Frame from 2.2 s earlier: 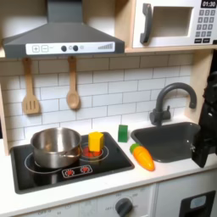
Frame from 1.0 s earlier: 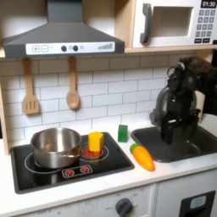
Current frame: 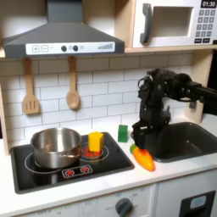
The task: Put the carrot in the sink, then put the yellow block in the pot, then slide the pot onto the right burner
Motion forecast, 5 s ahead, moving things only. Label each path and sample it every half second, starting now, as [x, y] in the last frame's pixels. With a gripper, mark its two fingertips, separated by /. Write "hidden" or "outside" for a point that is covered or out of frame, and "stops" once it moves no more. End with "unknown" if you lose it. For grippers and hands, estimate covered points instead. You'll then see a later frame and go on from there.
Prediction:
orange toy carrot: [143, 157] [143, 157] [143, 157] [143, 157] [146, 155] [155, 150] [163, 149] [167, 153] stops
gripper: [140, 147]/[156, 142] [135, 152]/[151, 148] [135, 154]/[150, 150] [134, 161]/[149, 157] [136, 162]/[147, 159] [148, 155]/[159, 153] [154, 146]/[169, 144] [161, 149]/[177, 147] [154, 148]/[170, 144] [135, 143]/[151, 138] [120, 142]/[136, 136]

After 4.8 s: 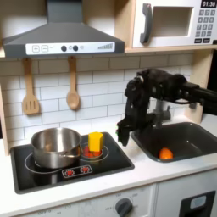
gripper: [125, 142]/[141, 137] [120, 142]/[136, 136] [120, 142]/[136, 135] [111, 130]/[127, 123] [107, 109]/[124, 103] [93, 94]/[111, 90] [82, 86]/[100, 81] [73, 79]/[89, 82] [69, 77]/[86, 79] [66, 63]/[84, 64] [73, 58]/[79, 59]

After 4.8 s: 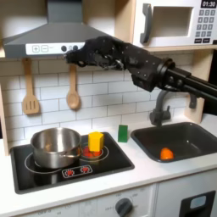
gripper: [69, 58]/[82, 59] [74, 57]/[75, 57] [75, 53]/[75, 53] [81, 51]/[81, 51] [81, 50]/[81, 50] [78, 47]/[78, 47] [77, 47]/[77, 47] [75, 46]/[75, 46] [76, 46]/[76, 46] [82, 51]/[82, 51] [85, 58]/[86, 58]

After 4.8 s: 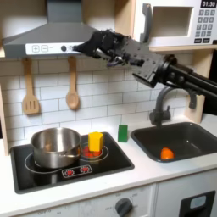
gripper: [86, 51]/[86, 51] [82, 71]/[87, 71] [82, 87]/[100, 86] [91, 95]/[109, 93] [91, 95]/[109, 93] [89, 96]/[108, 93] [88, 89]/[107, 88] [91, 97]/[109, 96] [89, 104]/[108, 103] [92, 108]/[109, 107] [95, 110]/[111, 106]

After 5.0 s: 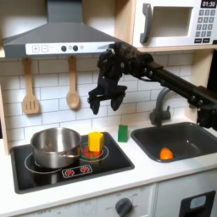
gripper: [95, 110]/[111, 106] [92, 114]/[108, 111] [89, 121]/[105, 117] [88, 124]/[103, 121] [90, 128]/[105, 125] [90, 129]/[105, 126] [89, 133]/[104, 128] [87, 135]/[102, 130] [87, 139]/[102, 135] [86, 142]/[101, 137] [86, 145]/[100, 141]

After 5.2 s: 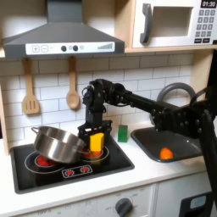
yellow block: [97, 142] [95, 140] [94, 136] [94, 131] [94, 127] [93, 121] [89, 117] [81, 115] [71, 118] [66, 126] [61, 133]
steel pot: [59, 145] [56, 150] [53, 154] stops
gripper: [86, 146]/[100, 141] [88, 144]/[98, 141] [85, 138]/[95, 135] [84, 133]/[94, 129] [85, 128]/[96, 124] [86, 123]/[96, 118] [80, 120]/[91, 116] [71, 116]/[82, 112] [59, 120]/[70, 115] [53, 122]/[64, 117] [51, 136]/[62, 130]

